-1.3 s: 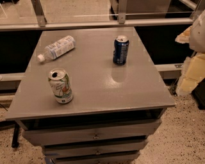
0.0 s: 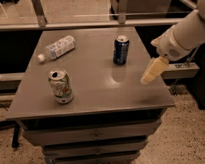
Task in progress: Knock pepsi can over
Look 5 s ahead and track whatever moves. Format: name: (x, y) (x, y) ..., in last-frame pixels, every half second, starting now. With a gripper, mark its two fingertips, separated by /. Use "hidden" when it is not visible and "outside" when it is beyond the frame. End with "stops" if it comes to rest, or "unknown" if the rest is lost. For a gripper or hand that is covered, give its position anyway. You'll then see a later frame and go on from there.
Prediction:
blue pepsi can: (121, 51) (121, 51) (121, 51) (118, 51) (111, 51) (93, 63) (85, 67) (81, 67) (79, 64) (76, 60) (73, 57)
robot gripper: (143, 82)/(152, 43) (133, 76)/(146, 45) (121, 70)/(138, 47) (111, 68)/(126, 48) (103, 67)/(117, 48) (101, 66)/(112, 46) (98, 66)/(108, 46) (96, 68)/(104, 47) (92, 70)/(100, 48) (97, 69)/(104, 44) (105, 67)/(112, 40)

